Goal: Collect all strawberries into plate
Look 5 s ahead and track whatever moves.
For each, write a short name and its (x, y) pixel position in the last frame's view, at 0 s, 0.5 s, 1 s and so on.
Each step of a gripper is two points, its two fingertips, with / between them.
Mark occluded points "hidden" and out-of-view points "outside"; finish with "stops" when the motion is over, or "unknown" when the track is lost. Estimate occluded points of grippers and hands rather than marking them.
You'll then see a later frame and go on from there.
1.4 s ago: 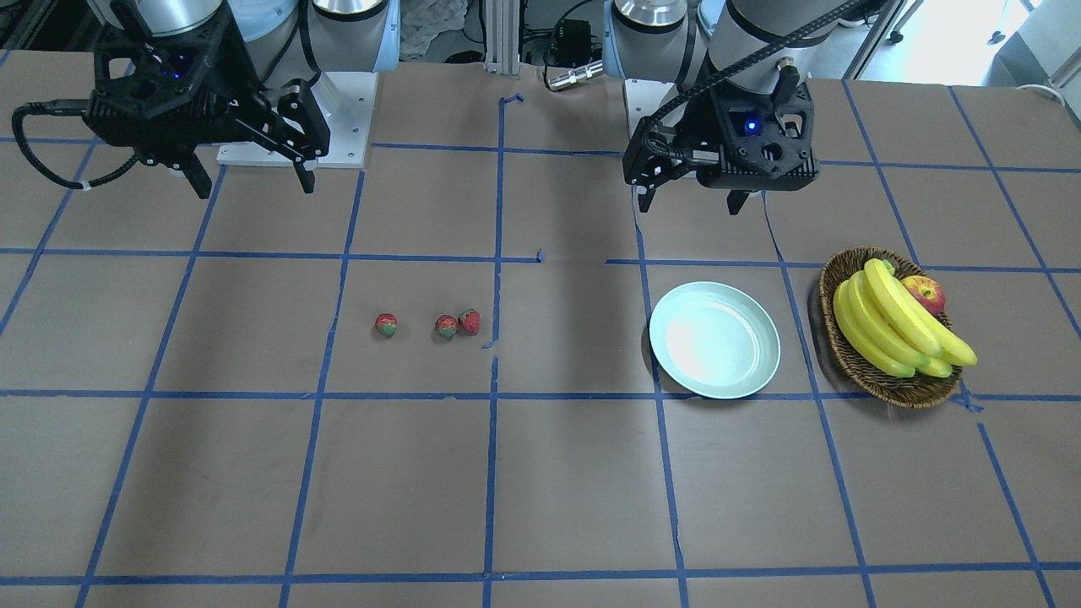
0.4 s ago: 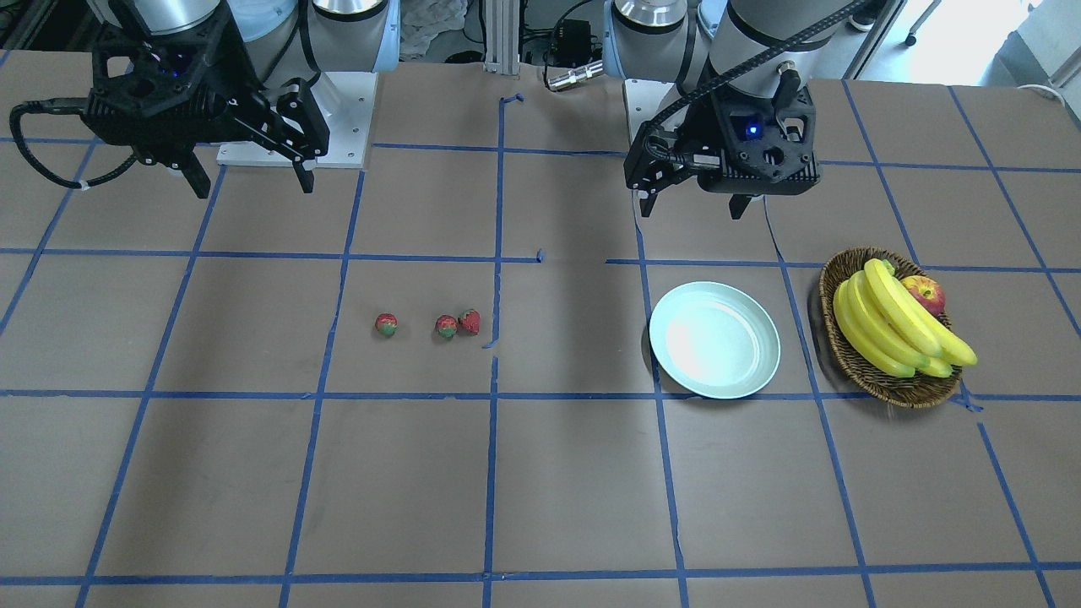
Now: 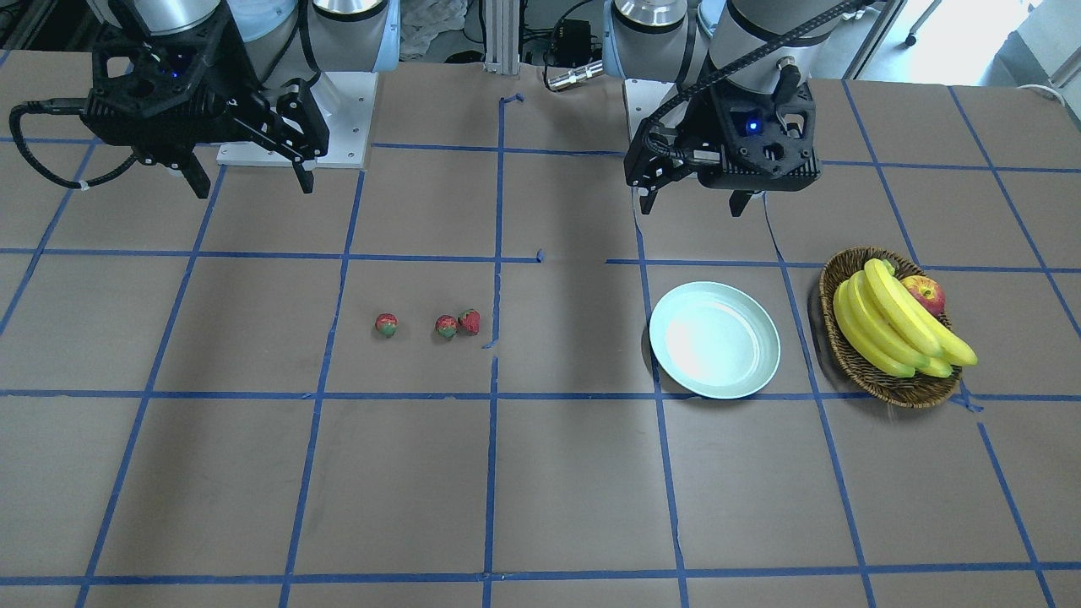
red strawberry: (385, 324) (385, 324) (385, 324) (385, 324) (385, 324) hidden hidden hidden hidden hidden (527, 334)
robot's right gripper: (307, 188)/(211, 193) (308, 190)/(213, 195) (327, 230)/(241, 235) (365, 299)/(296, 304) (409, 309)/(351, 317) (406, 316)/(353, 324) (401, 321)/(364, 326) (394, 324)/(374, 327) (427, 339)/(407, 342) (525, 311)/(505, 313) (534, 317)/(510, 321)

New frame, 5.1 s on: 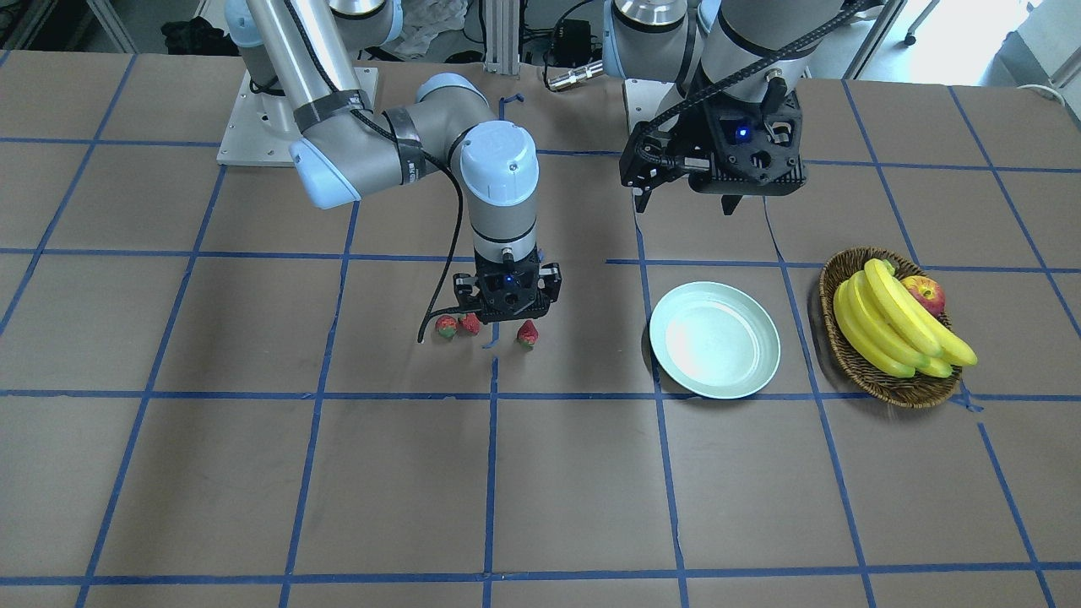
red strawberry: (446, 326) (446, 326) (446, 326) (446, 326) (446, 326) (452, 328) (473, 336) (494, 342) (513, 334) (532, 326) (551, 317)
robot's right gripper: (533, 316)/(496, 321) (487, 318)/(425, 318) (475, 328)/(416, 325) (479, 335)/(424, 320) (465, 335)/(421, 303) (455, 331)/(428, 307) (450, 336)/(436, 325) (509, 338)/(490, 332) (562, 310)/(543, 307) (573, 307)/(529, 300) (516, 306)/(458, 298)

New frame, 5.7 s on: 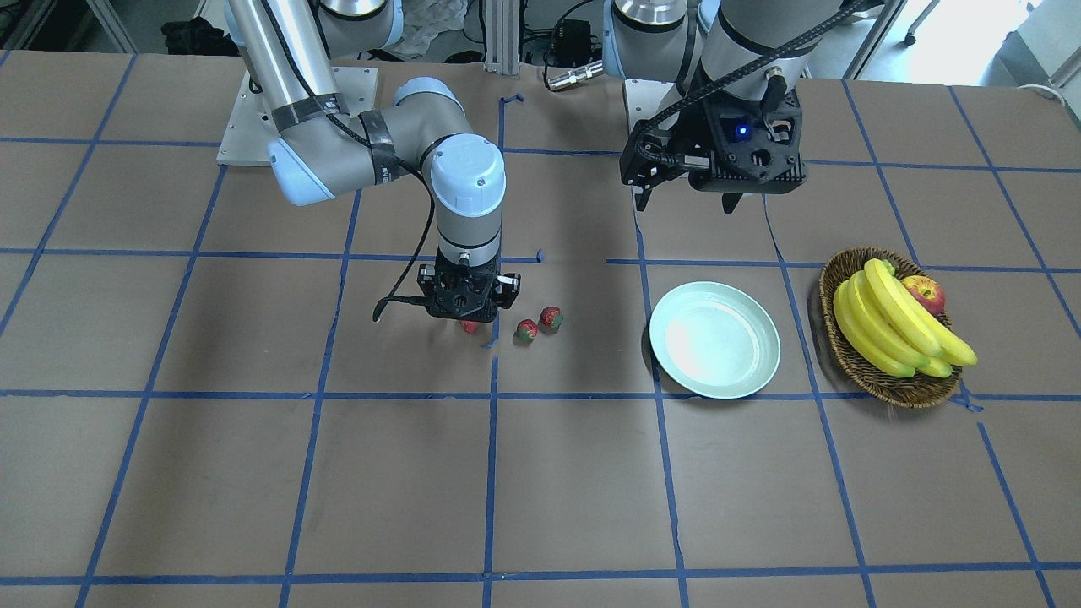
red strawberry: (470, 321) (476, 332) (495, 340) (540, 340) (579, 341) stops
robot's left gripper: (726, 207)/(646, 205) (726, 207)/(646, 205) (726, 207)/(646, 205) (726, 207)/(646, 205) (726, 207)/(646, 206) (726, 207)/(646, 205) (724, 212)/(645, 210) (720, 216)/(643, 215) (691, 252)/(620, 253) (632, 306)/(574, 310) (616, 340)/(564, 344)
robot's right gripper: (493, 314)/(449, 309) (483, 322)/(464, 320) (500, 331)/(480, 329) (573, 322)/(554, 321) (594, 326)/(565, 325) (497, 307)/(433, 311) (349, 247)/(265, 256) (322, 206)/(232, 213) (335, 186)/(245, 191) stops

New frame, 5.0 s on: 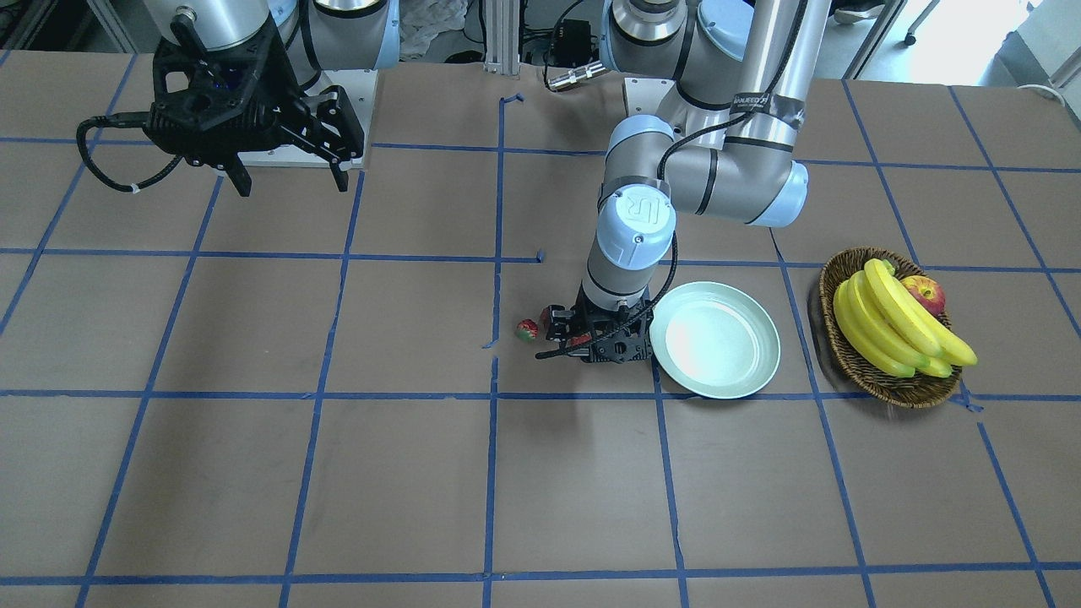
red strawberry: (581, 345) (581, 345) hidden hidden hidden hidden hidden (703, 304) (703, 304) hidden hidden
robot's left gripper: (616, 340)/(564, 343) (601, 345)/(567, 349) (602, 348)/(582, 350) (689, 335)/(668, 335) (711, 327)/(676, 327) (656, 305)/(608, 332) (586, 290)/(564, 339) (563, 291)/(550, 340) (558, 302)/(548, 341) (565, 323)/(558, 340) (652, 338)/(641, 355)

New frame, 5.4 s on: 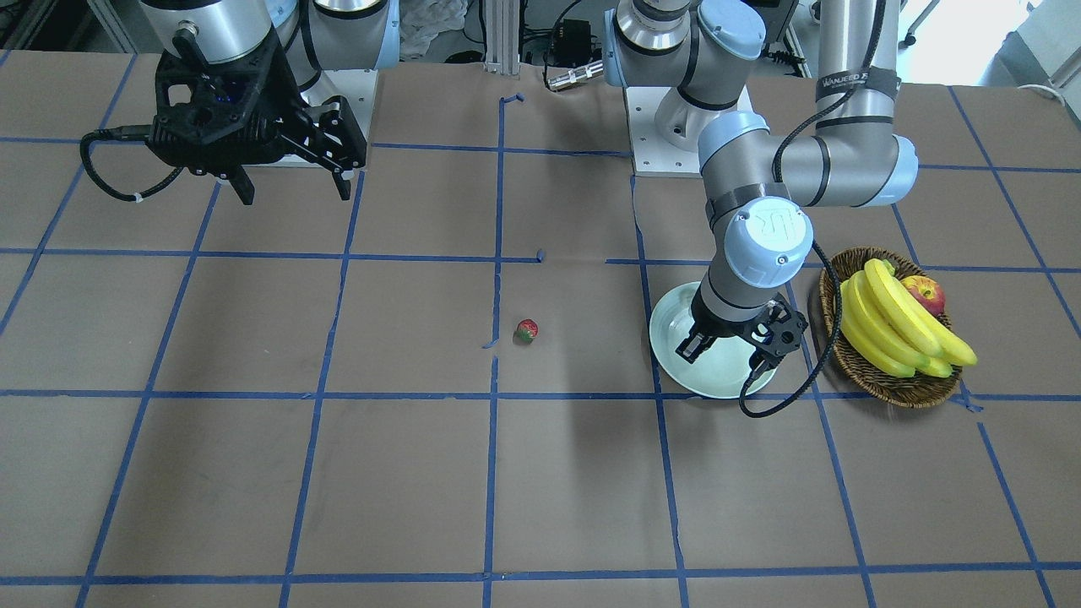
red strawberry: (527, 331) (527, 331) (527, 331) hidden hidden hidden hidden (740, 338) stops
robot's left gripper: (705, 335)/(692, 351) (693, 319)/(660, 361) (589, 308)/(547, 345) (551, 311)/(509, 342) (539, 323)/(518, 337) (579, 331)/(560, 341) (703, 333)/(683, 340) (746, 318)/(705, 333) (733, 275)/(662, 286) (693, 216)/(610, 214) (695, 210)/(612, 203)
robot's right gripper: (345, 195)/(256, 199) (345, 195)/(256, 199) (345, 195)/(256, 199) (345, 195)/(256, 199) (345, 195)/(256, 199) (344, 195)/(255, 199) (343, 195)/(254, 200) (343, 195)/(254, 200) (343, 195)/(254, 199) (328, 199)/(235, 201) (314, 204)/(217, 206)

